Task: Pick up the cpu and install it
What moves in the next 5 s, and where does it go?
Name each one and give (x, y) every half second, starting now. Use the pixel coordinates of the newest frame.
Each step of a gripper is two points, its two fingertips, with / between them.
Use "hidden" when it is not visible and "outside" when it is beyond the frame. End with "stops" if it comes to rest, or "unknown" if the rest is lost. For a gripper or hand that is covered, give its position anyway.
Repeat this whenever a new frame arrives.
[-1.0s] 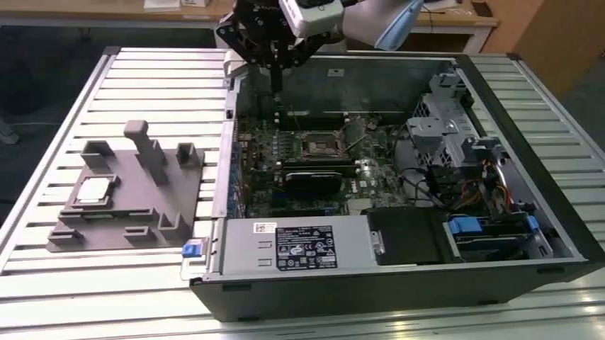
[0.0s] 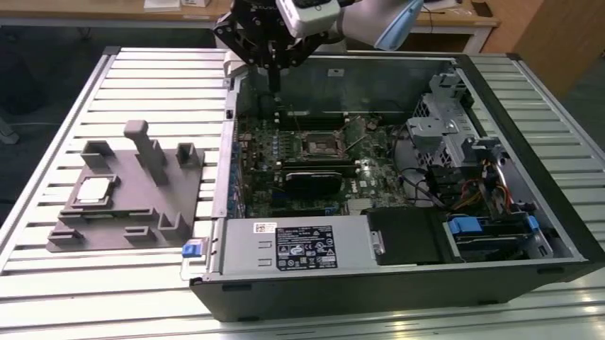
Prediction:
gripper: (277, 97)/(276, 97) (274, 97)/(274, 97) (273, 98)/(272, 98) (271, 98)/(270, 98) (269, 98)/(269, 98) (268, 98)/(267, 98) (267, 99)/(266, 98) (265, 99)/(265, 99) (264, 99)/(263, 99) stops

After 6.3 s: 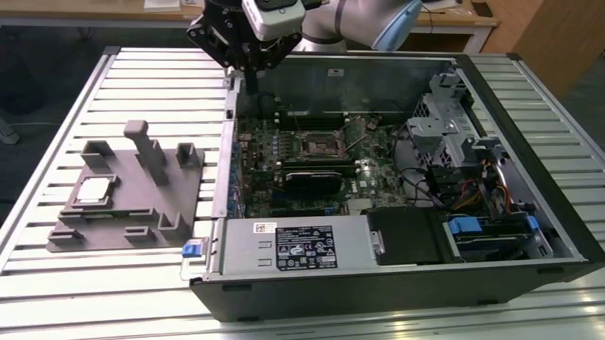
gripper: (255, 99)/(255, 99) (252, 100)/(252, 100) (250, 100)/(249, 100) (247, 100)/(247, 100) (245, 100)/(245, 100) (242, 101)/(242, 101) (240, 101)/(239, 101) (238, 101)/(237, 101) (236, 101)/(235, 101) stops

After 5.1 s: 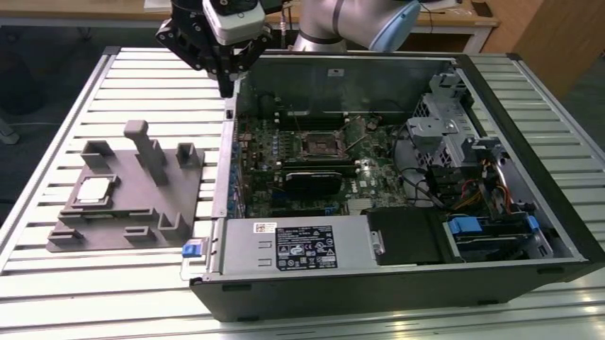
gripper: (231, 102)/(230, 102) (228, 102)/(228, 102) (226, 102)/(226, 102) (224, 103)/(223, 103) (221, 103)/(221, 103) (218, 103)/(218, 103) (215, 103)/(214, 103) (211, 104)/(211, 103) (208, 104)/(207, 104) (204, 104)/(204, 104) (201, 104)/(201, 104)

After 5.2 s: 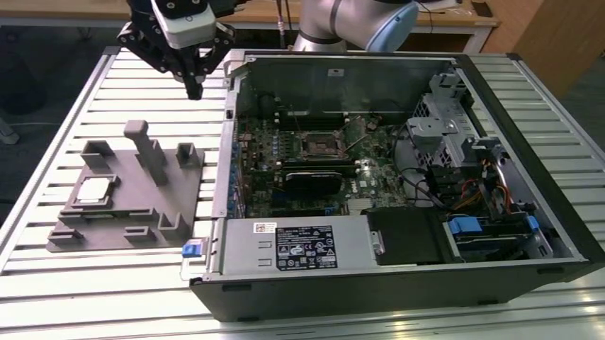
gripper: (200, 104)/(200, 104) (197, 104)/(197, 104) (194, 105)/(194, 105) (192, 105)/(191, 105) (189, 105)/(189, 105) (187, 105)/(186, 105) (185, 105)/(184, 105) (182, 105)/(182, 105) (180, 106)/(180, 106) stops

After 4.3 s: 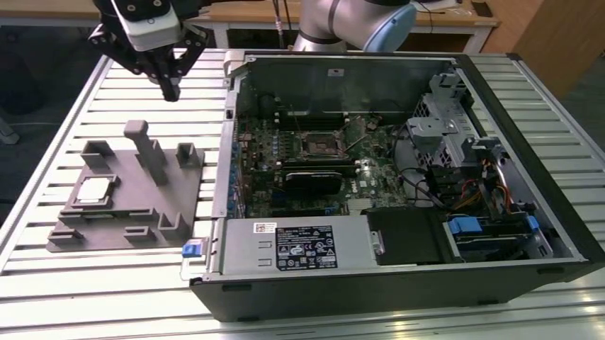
gripper: (178, 106)/(178, 106) (176, 106)/(176, 106) (174, 106)/(173, 106) (172, 106)/(171, 106) (169, 106)/(169, 106) (167, 107)/(166, 107) (164, 107)/(164, 107) (162, 107)/(162, 107) (159, 107)/(159, 107) (157, 107)/(157, 107) (154, 107)/(154, 107)

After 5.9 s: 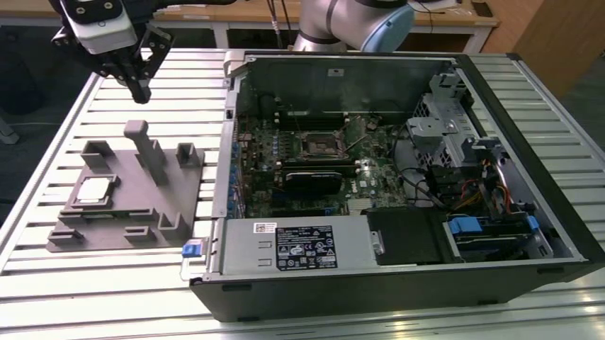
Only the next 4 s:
gripper: (150, 108)/(149, 108) (147, 108)/(147, 108) (145, 108)/(145, 108) (141, 108)/(141, 108) (137, 108)/(137, 108) (134, 108)/(134, 108) (131, 109)/(131, 109) (128, 109)/(128, 109) (126, 109)/(125, 109)

